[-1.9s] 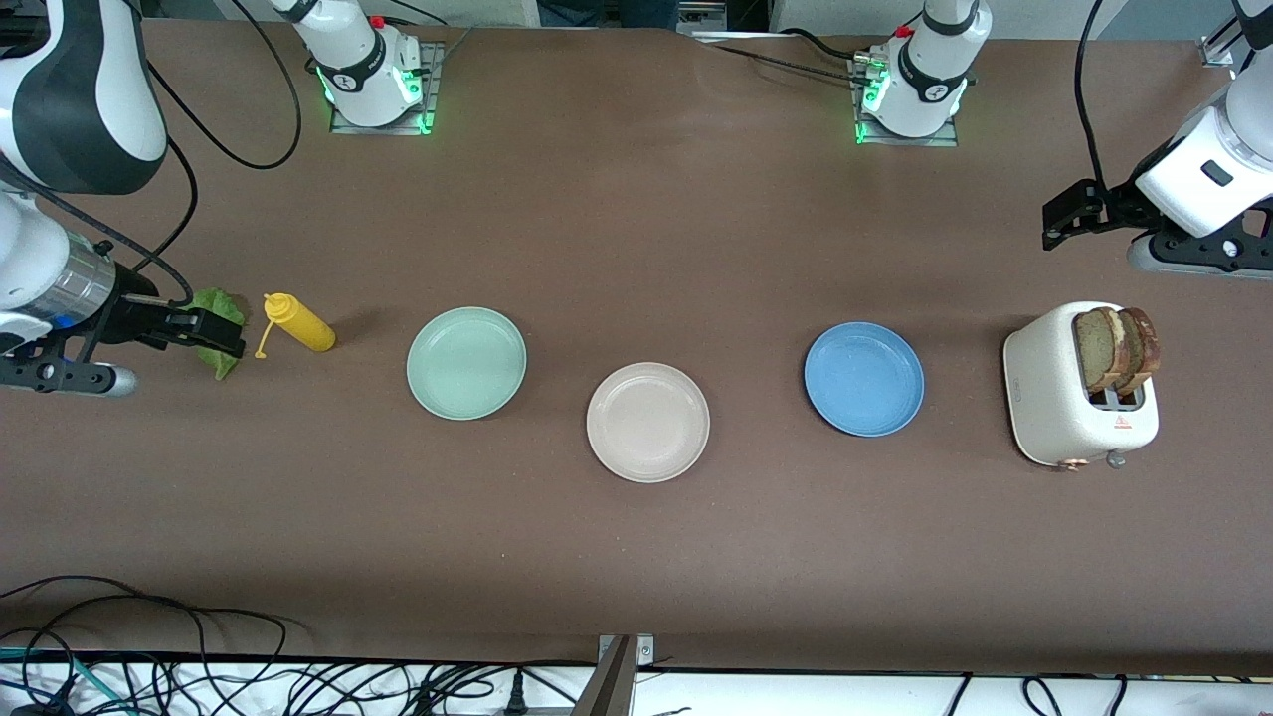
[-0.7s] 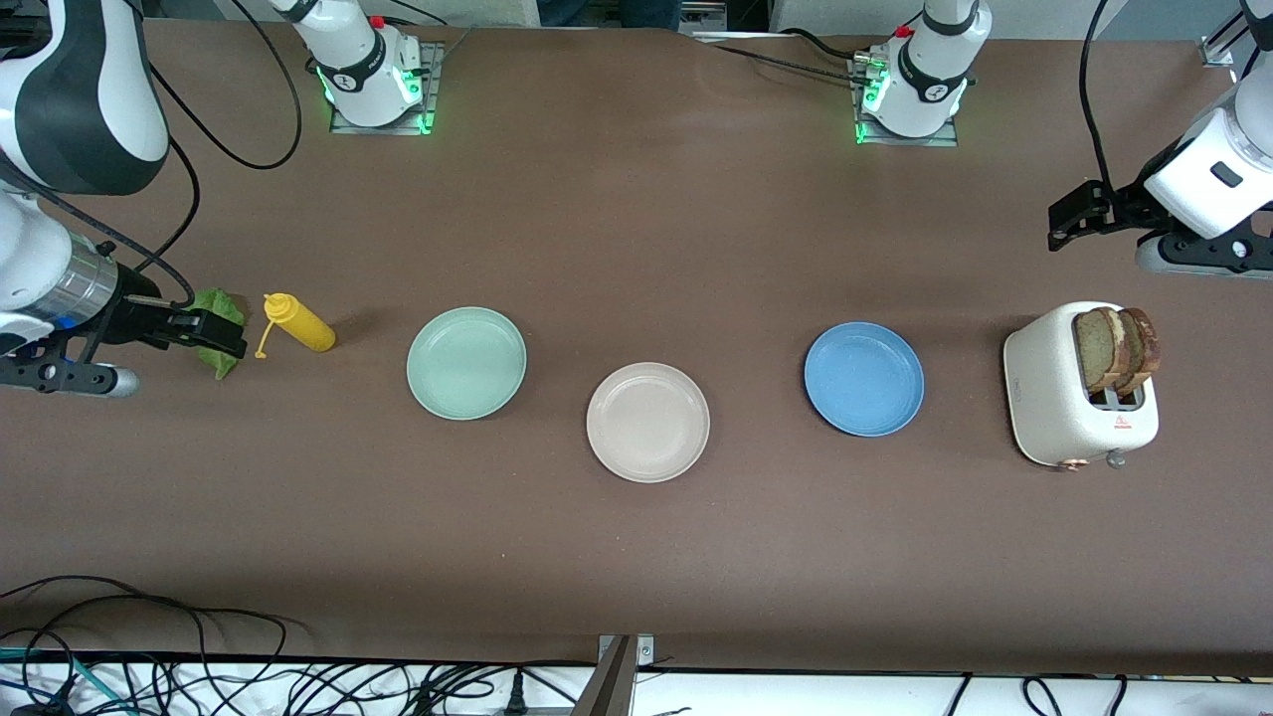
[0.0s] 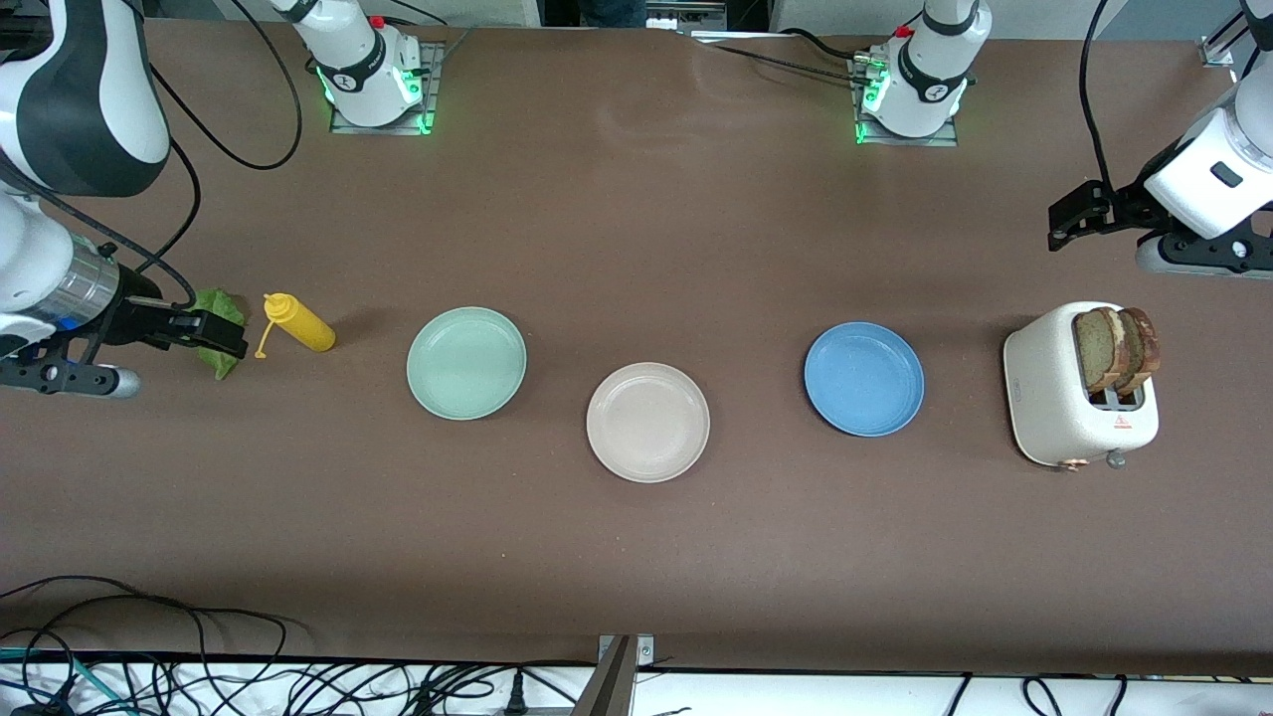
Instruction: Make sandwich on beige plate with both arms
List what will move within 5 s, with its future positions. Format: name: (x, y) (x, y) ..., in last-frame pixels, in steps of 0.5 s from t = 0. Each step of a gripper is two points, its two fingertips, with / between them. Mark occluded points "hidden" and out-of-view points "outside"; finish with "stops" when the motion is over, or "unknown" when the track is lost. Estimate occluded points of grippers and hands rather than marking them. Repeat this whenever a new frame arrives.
robot's left gripper: (1054, 242)/(1136, 249) (1054, 242)/(1136, 249) (1054, 242)/(1136, 249) (1054, 242)/(1136, 249) (1054, 242)/(1136, 249) (1054, 242)/(1136, 249) (1054, 242)/(1136, 249) (1054, 242)/(1136, 249) (1054, 242)/(1136, 249) (1060, 243)/(1142, 249) (1084, 255)/(1164, 256)

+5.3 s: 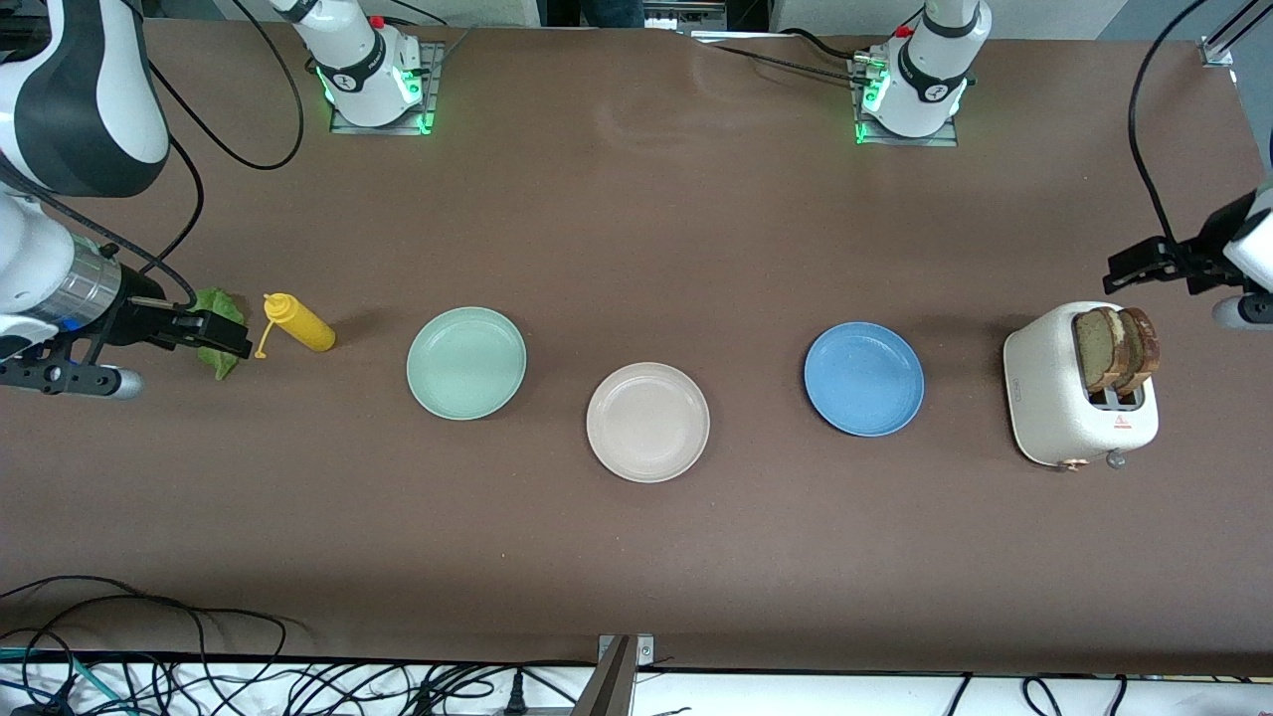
bread slice: (1096, 352) (1096, 352) (1096, 352) (1096, 352) (1090, 351) (1049, 339) (1008, 327) (967, 314) (880, 317) (771, 357) (712, 397)
robot's left gripper: (1108, 285)/(1185, 286) (1111, 322)/(1181, 330) (1073, 338)/(1137, 346) (1072, 337)/(1128, 343) (1087, 340)/(1103, 341) (1108, 329)/(1117, 329) (1127, 299)/(1135, 300) (1033, 293)/(1040, 295) (880, 291)/(885, 293) (786, 346)/(790, 347) (733, 394)/(736, 395)

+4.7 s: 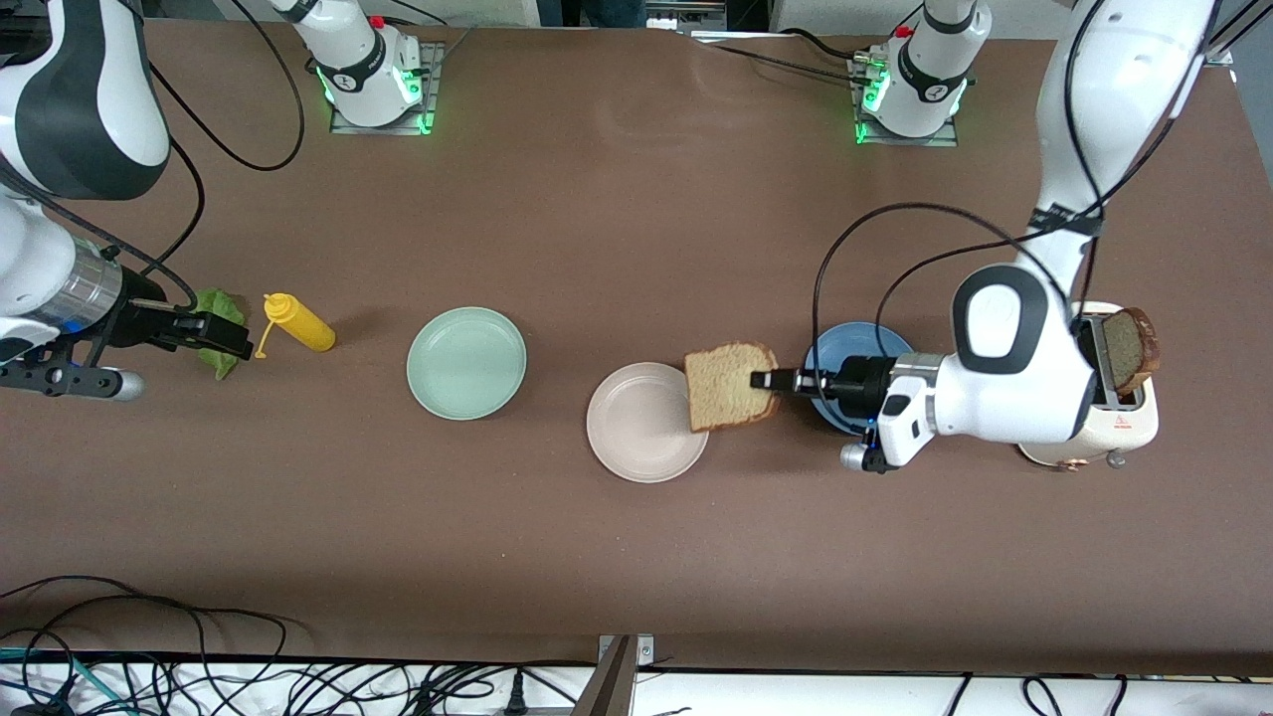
bread slice: (730, 386) (698, 406) (656, 408) (653, 418) stops
green lettuce leaf: (209, 328) (209, 328) (209, 328) (209, 328) (209, 328) (210, 328) (211, 327) (213, 326) (202, 326) (154, 353) (136, 351)
robot's left gripper: (752, 376)/(755, 377) (719, 399)/(721, 399) (675, 399)/(677, 400) (668, 407)/(678, 415) (702, 410)/(726, 432) (764, 391)/(798, 420) (887, 370)/(936, 404) (992, 305)/(1062, 333) (1008, 261)/(1085, 282) (1054, 258)/(1137, 271) (1046, 234)/(1129, 247)
robot's right gripper: (178, 345)/(245, 352) (178, 345)/(245, 352) (177, 345)/(244, 352) (152, 344)/(218, 354) (125, 339)/(189, 345) (158, 350)/(215, 351) (185, 333)/(236, 326) (196, 336)/(238, 328) (203, 339)/(220, 336) (168, 366)/(174, 364) (134, 371)/(141, 370)

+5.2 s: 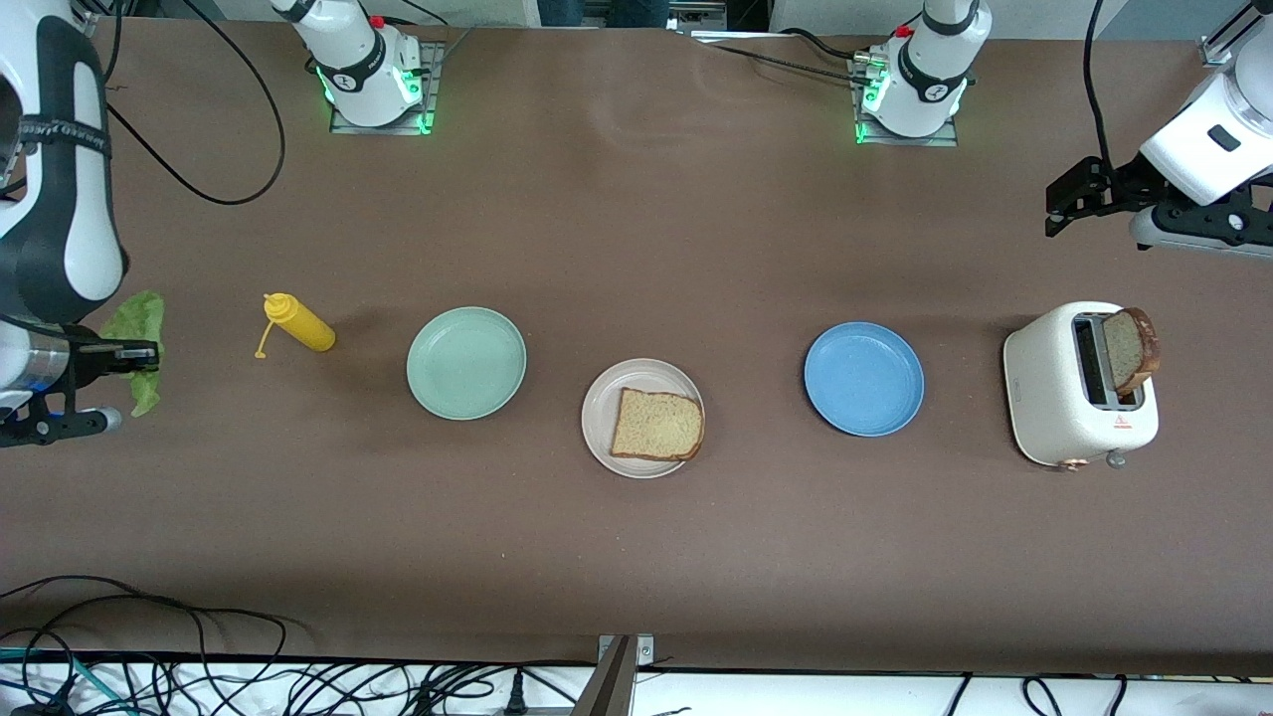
green lettuce leaf: (133, 346) (299, 351) (465, 355) (589, 376) (660, 388) (664, 390) (663, 393) (659, 400) (654, 406) stops
robot's right gripper: (146, 365)/(153, 364) (281, 362)/(288, 364) (450, 381)/(454, 386) (563, 402)/(566, 407) (638, 412)/(639, 417) (640, 409)/(642, 414) (640, 408)/(641, 414) (632, 391)/(644, 430) (621, 394)/(633, 446) (516, 373)/(541, 428) (372, 337)/(424, 377)

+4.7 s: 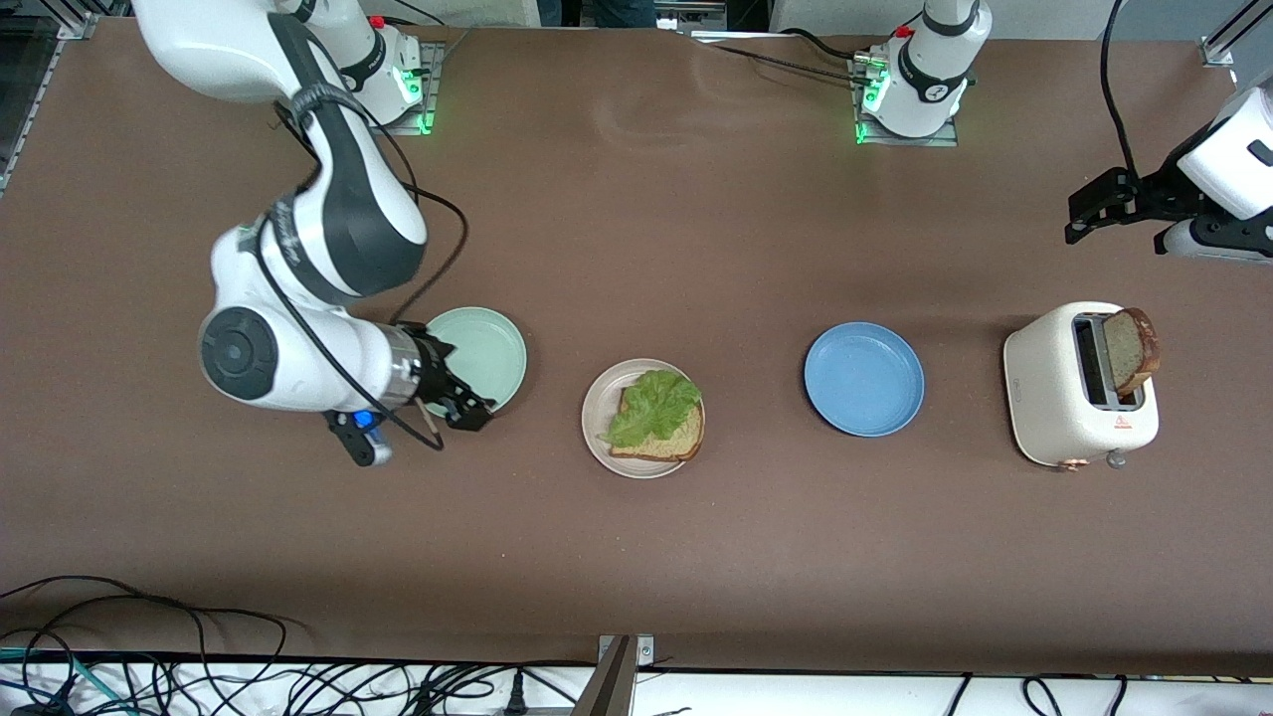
yellow mustard bottle: hidden hidden hidden (300, 322) (300, 322) (300, 322) (300, 322) (300, 322) (314, 336) (340, 363) (366, 389)
robot's right gripper: (452, 353)/(489, 403) (284, 341)/(348, 368) (156, 343)/(231, 344) (176, 333)/(241, 319) (169, 333)/(222, 300) (203, 334)/(237, 289) (248, 341)/(274, 294) (281, 344)/(302, 297) (307, 350)/(324, 309) (325, 374)/(331, 357) (361, 399)/(363, 391)

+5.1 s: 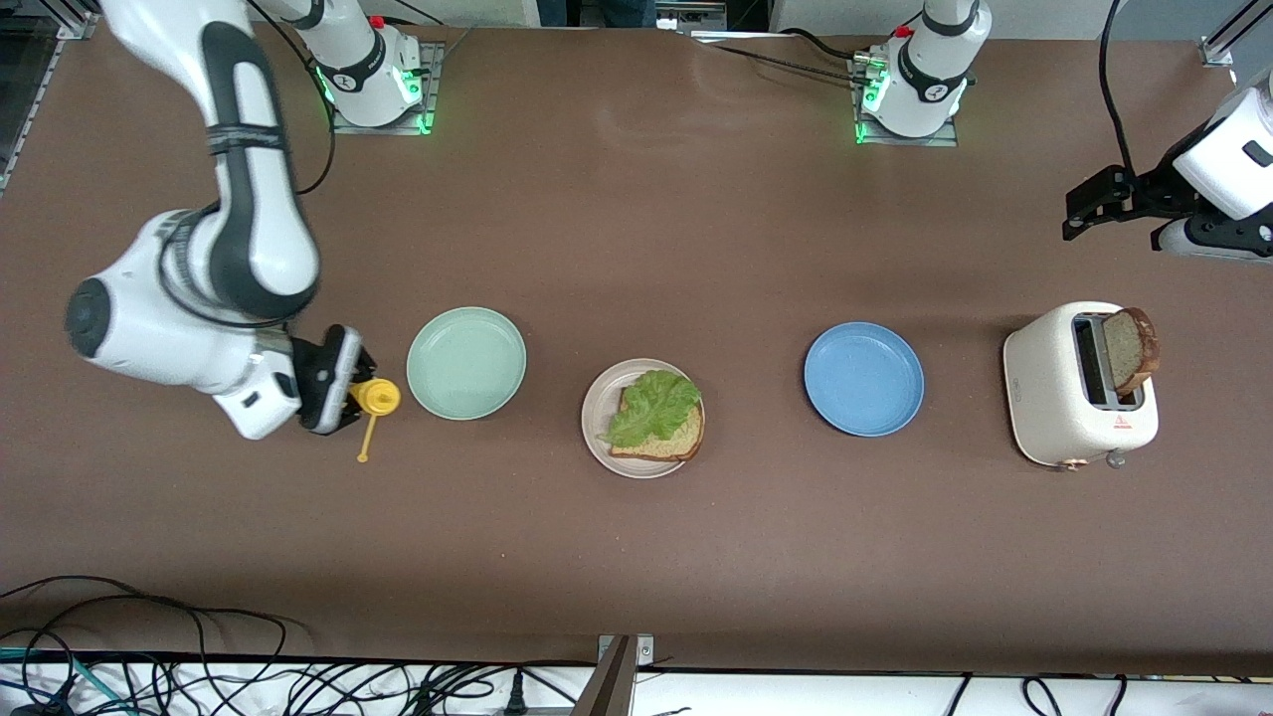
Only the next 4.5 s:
yellow mustard bottle: (372, 396) (480, 398) (546, 389) (571, 395) (571, 406) (517, 411) (414, 408) (333, 396) (299, 371) (283, 342)
robot's left gripper: (1068, 232)/(1150, 242) (1068, 232)/(1150, 241) (1069, 232)/(1150, 241) (1069, 232)/(1151, 241) (1071, 232)/(1152, 241) (1078, 233)/(1159, 241) (1077, 233)/(1158, 242) (1083, 251)/(1160, 256) (1097, 252)/(1174, 255) (1147, 279)/(1227, 274)
robot's right gripper: (380, 401)/(382, 394) (468, 405)/(471, 398) (541, 400)/(543, 395) (563, 412)/(563, 408) (564, 418)/(564, 414) (510, 420)/(511, 415) (417, 419)/(421, 413) (332, 388)/(336, 382) (305, 360)/(307, 354) (302, 342)/(303, 336)

